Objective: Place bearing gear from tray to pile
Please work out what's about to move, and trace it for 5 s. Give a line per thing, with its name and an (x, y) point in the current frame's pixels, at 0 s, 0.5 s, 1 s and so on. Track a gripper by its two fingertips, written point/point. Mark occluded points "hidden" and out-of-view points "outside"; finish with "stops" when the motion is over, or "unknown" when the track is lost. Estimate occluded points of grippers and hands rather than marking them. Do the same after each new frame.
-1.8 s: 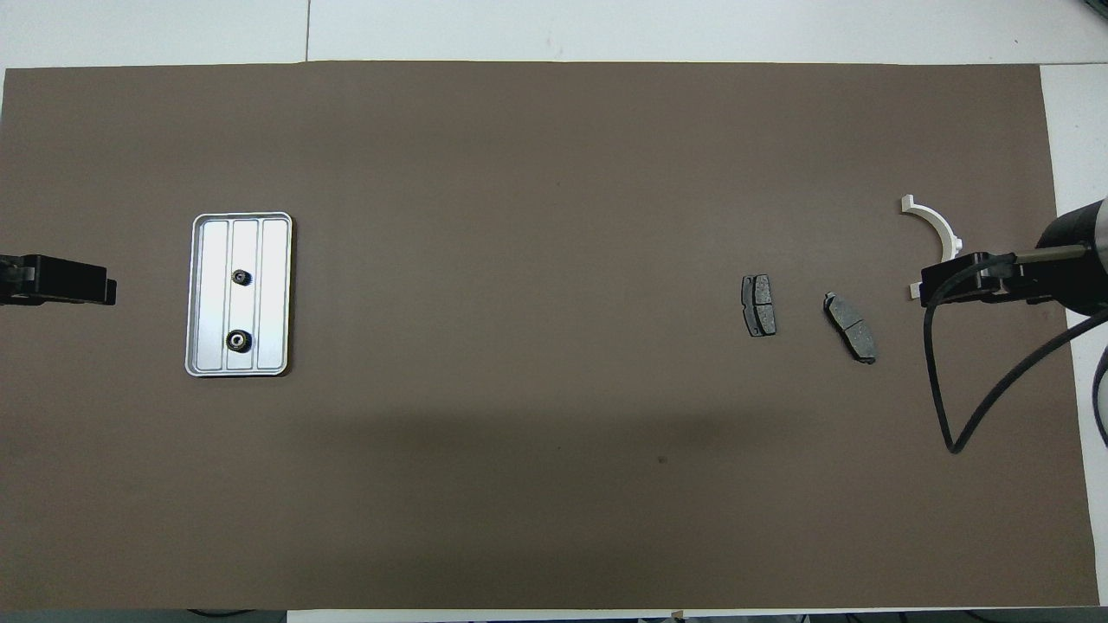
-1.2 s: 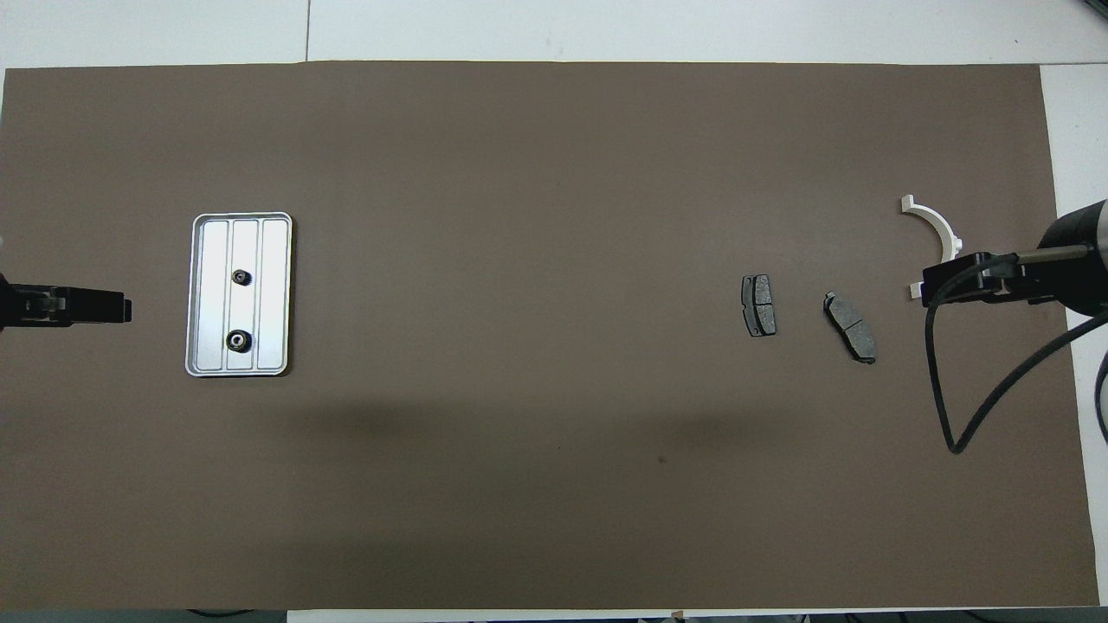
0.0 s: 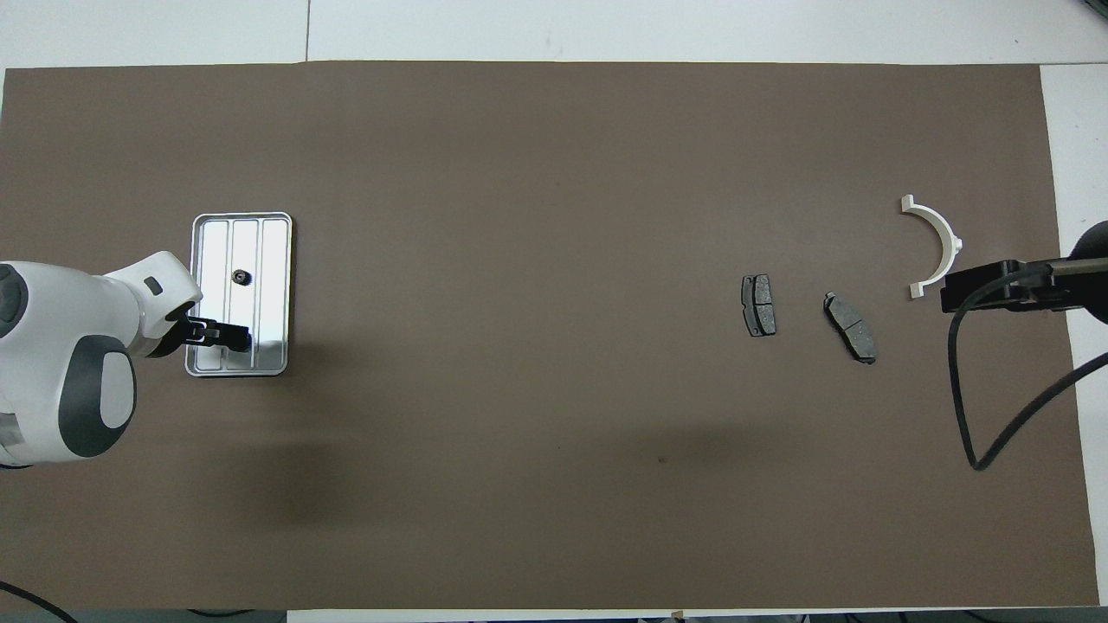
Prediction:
larger black bearing gear: (239, 341) (239, 341) hidden hidden (239, 341) (243, 341) (229, 306) (383, 315) (514, 327) hidden hidden
robot's left gripper: (234, 333)/(172, 326) (246, 335)/(184, 328) (249, 336)/(188, 329) (262, 343)/(202, 335) (262, 347)/(208, 340) (251, 342)/(229, 340) (232, 311)/(208, 309) (353, 281)/(327, 287) (508, 347)/(483, 354) (548, 353)/(526, 359) (558, 353)/(534, 360)
robot's right gripper: (1053, 299)/(950, 301) (974, 302)/(887, 303) (892, 291)/(822, 291) (868, 279)/(802, 276) stops

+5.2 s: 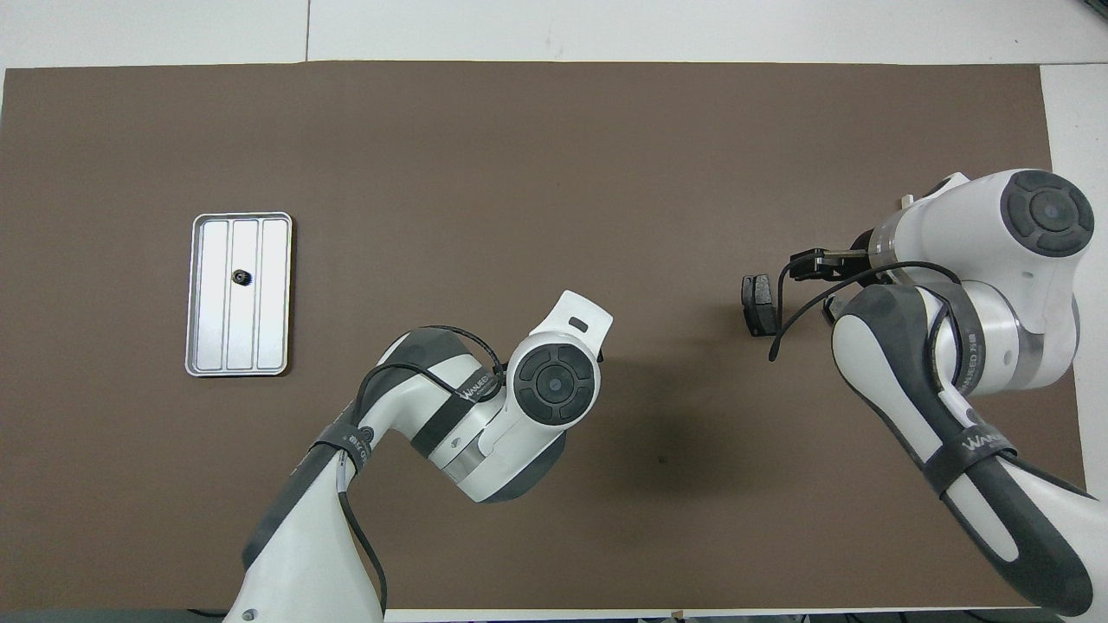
smaller black bearing gear: (241, 277) hidden (241, 277) (241, 277) (241, 277) (241, 277) (241, 277) (242, 273) (228, 251) (353, 228) hidden
robot's left gripper: (562, 350)/(529, 359) (416, 272)/(346, 281) (216, 236)/(146, 240) (261, 235)/(197, 237) (254, 256)/(197, 256) (255, 273)/(199, 273) (258, 280)/(204, 279) (246, 275)/(229, 276) (230, 258)/(214, 259) (309, 224)/(291, 228) (495, 287)/(479, 293)
robot's right gripper: (866, 275)/(801, 272) (851, 281)/(786, 274) (699, 336)/(636, 306) (590, 401)/(535, 361) (562, 386)/(514, 349) (573, 365)/(527, 327) (569, 371)/(527, 337) (555, 358)/(538, 345) (601, 332)/(581, 321) (767, 252)/(741, 250) (839, 225)/(815, 228)

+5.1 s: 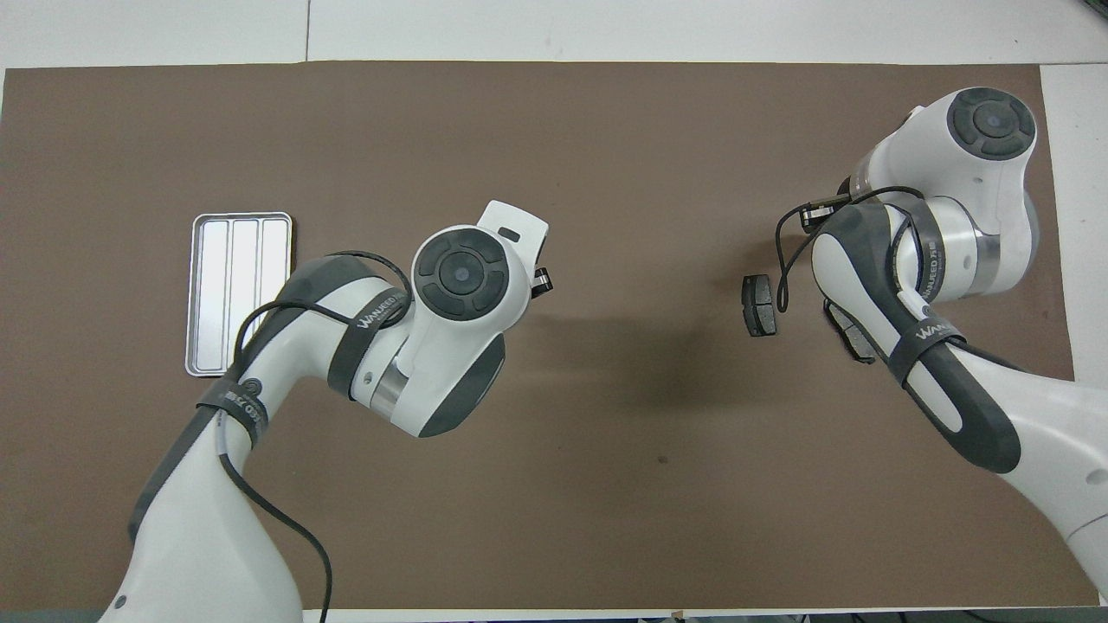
robot's left gripper: (508, 294)/(493, 300) (532, 317)/(518, 322) (534, 315)/(516, 322) (501, 251)/(441, 276) (173, 194)/(76, 215) outside (11, 303)/outside (77, 284)/outside (66, 300)/outside (83, 302)/outside (117, 299)/(14, 306)
robot's right gripper: (839, 224)/(816, 227) (840, 220)/(819, 223) (852, 218)/(804, 225) (854, 224)/(789, 231) (683, 298)/(621, 273) (590, 337)/(537, 303) (563, 327)/(514, 294) (556, 331)/(511, 301) (553, 342)/(509, 313) (535, 330)/(518, 320) (545, 325)/(533, 318)

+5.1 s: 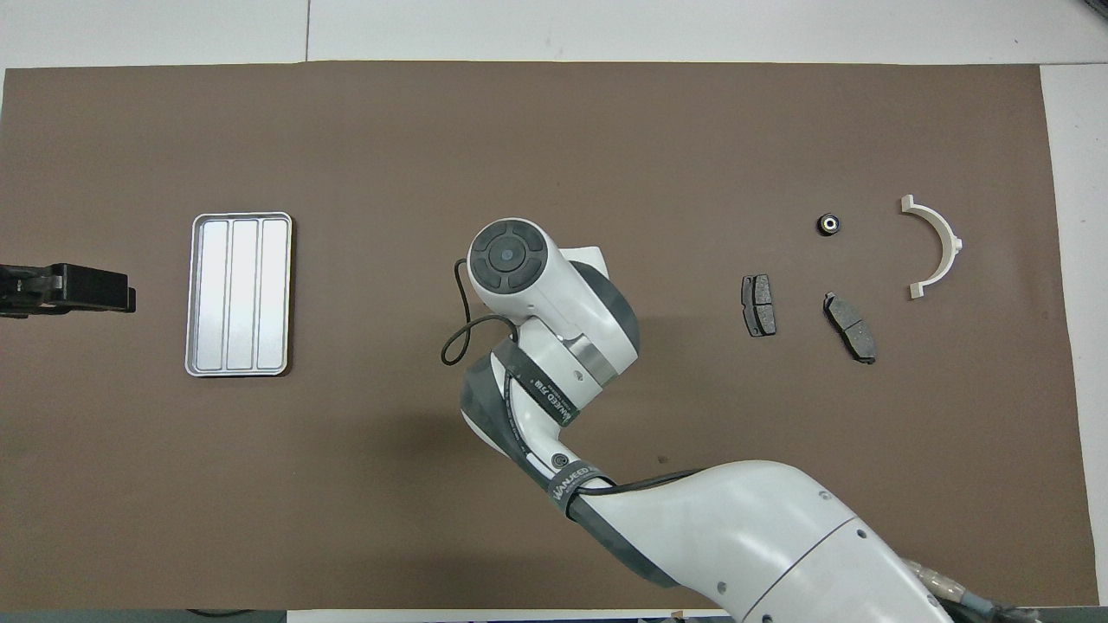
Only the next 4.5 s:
robot's left gripper: (118, 298)/(15, 305) (117, 296)/(15, 303) (128, 309)/(28, 317) (133, 319)/(35, 326) stops
robot's right gripper: (555, 318)/(543, 310) (703, 233)/(686, 230) (762, 222)/(747, 221) (766, 219)/(751, 219) (775, 218)/(741, 218) (798, 203)/(738, 203) (855, 193)/(786, 190) (947, 236)/(858, 230) (1049, 327)/(941, 314) (1042, 329)/(935, 317)

